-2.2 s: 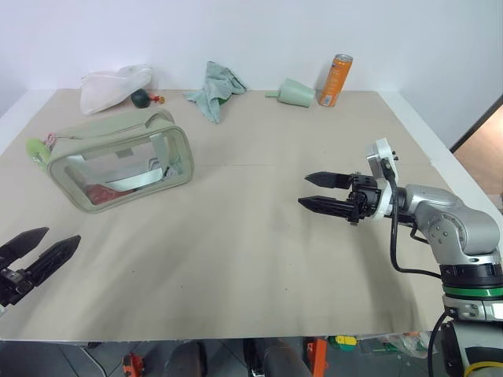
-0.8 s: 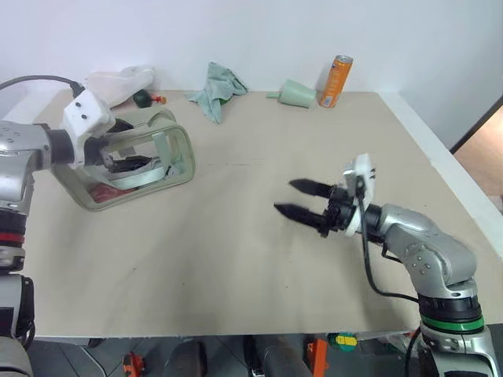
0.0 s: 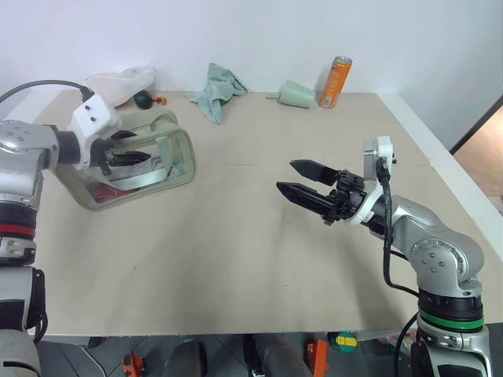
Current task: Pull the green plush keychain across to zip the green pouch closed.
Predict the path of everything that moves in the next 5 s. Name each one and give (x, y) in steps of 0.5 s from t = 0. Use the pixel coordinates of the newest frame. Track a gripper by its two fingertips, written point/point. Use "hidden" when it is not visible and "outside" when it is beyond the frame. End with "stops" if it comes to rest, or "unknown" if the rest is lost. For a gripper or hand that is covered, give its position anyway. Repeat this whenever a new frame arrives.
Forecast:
green zippered pouch: (122, 158) (126, 157) (175, 173) (195, 185) (201, 191) stops
green plush keychain: hidden (51, 157) hidden hidden hidden (136, 161) (135, 161) (131, 162) (130, 164) (130, 164) (139, 146)
left gripper: (137, 134)/(152, 156) (141, 141)/(152, 150) (180, 153)/(190, 164) (207, 159)/(216, 183) (200, 160)/(209, 190) (148, 154)/(158, 178) (142, 162)/(151, 188) (126, 179)/(138, 201) (96, 162)/(103, 169) (119, 165)/(121, 169) (137, 146)/(139, 150)
right gripper: (289, 163)/(276, 184) (294, 159)/(280, 181) (307, 147)/(293, 170) (311, 144)/(296, 168) (303, 153)/(288, 179) (281, 174)/(268, 205) (271, 176)/(262, 197) (262, 179)/(257, 189) (260, 181)/(256, 188) (261, 183)/(257, 190) (262, 185)/(258, 192)

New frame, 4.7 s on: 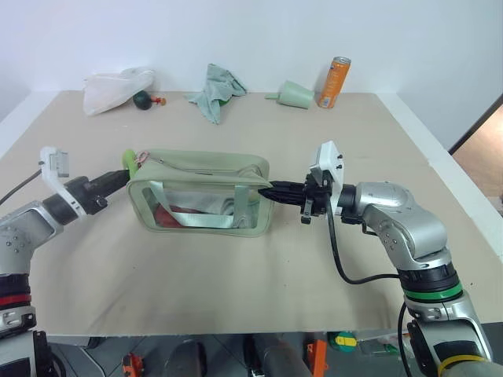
green zippered pouch: (200, 192) (202, 192) (202, 192) (201, 192) (203, 194) (202, 193) (201, 192) (200, 192) (202, 192) (208, 192) (213, 193)
green plush keychain: (130, 163) (144, 134) (173, 142) (188, 155) (195, 165) (197, 164) (196, 163) (195, 163) (197, 166) (191, 186) (192, 191)
left gripper: (132, 169)/(134, 173) (140, 131)/(143, 135) (166, 130)/(176, 138) (151, 116)/(163, 123) (128, 167)/(139, 176) (120, 163)/(132, 169) (113, 165)/(122, 177) (123, 183)/(132, 194) (140, 180)/(144, 185) (149, 179)/(151, 181) (156, 179)/(158, 181)
right gripper: (262, 185)/(258, 191) (263, 186)/(259, 192) (263, 186)/(259, 192) (263, 186)/(259, 192) (264, 186)/(260, 192) (263, 187)/(260, 193) (263, 187)/(259, 193) (263, 187)/(259, 194) (263, 188)/(259, 195) (266, 176)/(261, 189) (302, 142)/(287, 166)

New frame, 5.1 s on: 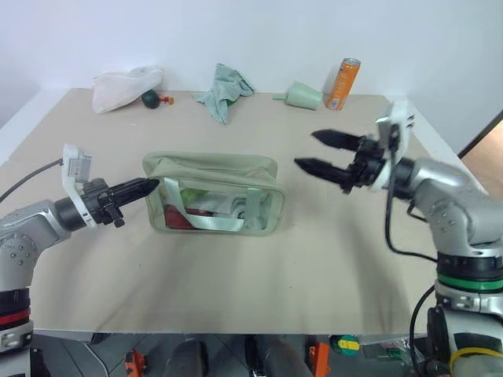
green zippered pouch: (214, 193) (225, 194) (233, 195) (233, 194) (232, 194) (231, 193) (231, 192) (232, 192) (235, 191) (239, 191) (243, 185)
green plush keychain: (193, 192) (204, 194) (211, 195) (209, 195) (208, 196) (207, 196) (207, 197) (207, 197) (231, 175) (260, 149) (317, 123)
left gripper: (157, 179)/(160, 181) (170, 179)/(172, 182) (178, 181)/(181, 183) (178, 181)/(180, 183) (177, 181)/(179, 184) (176, 181)/(178, 184) (177, 182)/(180, 185) (178, 183)/(181, 185) (181, 181)/(183, 184) (184, 179)/(186, 181) (188, 181)/(190, 183)
right gripper: (310, 134)/(294, 160) (294, 101)/(281, 137) (258, 130)/(257, 137) (242, 146)/(245, 162) (226, 161)/(232, 186) (207, 173)/(217, 207) (208, 176)/(214, 197) (209, 180)/(211, 188) (230, 157)/(232, 162) (255, 131)/(256, 137) (310, 108)/(311, 114)

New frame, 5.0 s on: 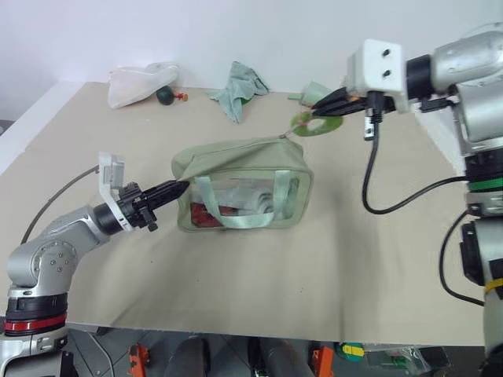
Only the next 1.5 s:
green zippered pouch: (243, 185) (263, 188) (260, 190) (259, 190)
green plush keychain: (317, 123) (364, 177) (341, 209) (334, 207)
left gripper: (188, 181)/(190, 183) (198, 185)/(200, 188) stops
right gripper: (310, 108)/(311, 114) (354, 167)/(354, 170) (329, 195)/(326, 206) (325, 190)/(321, 212)

